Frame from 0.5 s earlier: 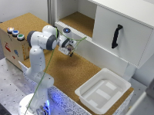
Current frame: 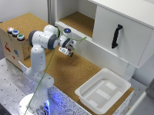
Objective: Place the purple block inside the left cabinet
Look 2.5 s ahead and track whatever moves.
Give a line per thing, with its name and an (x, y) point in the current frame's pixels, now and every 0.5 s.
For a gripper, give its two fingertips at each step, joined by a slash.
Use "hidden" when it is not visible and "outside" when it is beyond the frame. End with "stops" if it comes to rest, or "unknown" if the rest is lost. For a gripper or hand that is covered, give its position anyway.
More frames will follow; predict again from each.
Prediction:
purple block: (70, 49) (70, 49) (68, 42) (65, 36) (63, 32) (67, 31)
gripper: (72, 50)/(66, 47) (71, 49)/(68, 48) (71, 45)/(68, 44) (67, 35)/(65, 34) (67, 29)/(64, 28) (73, 27)/(70, 26)

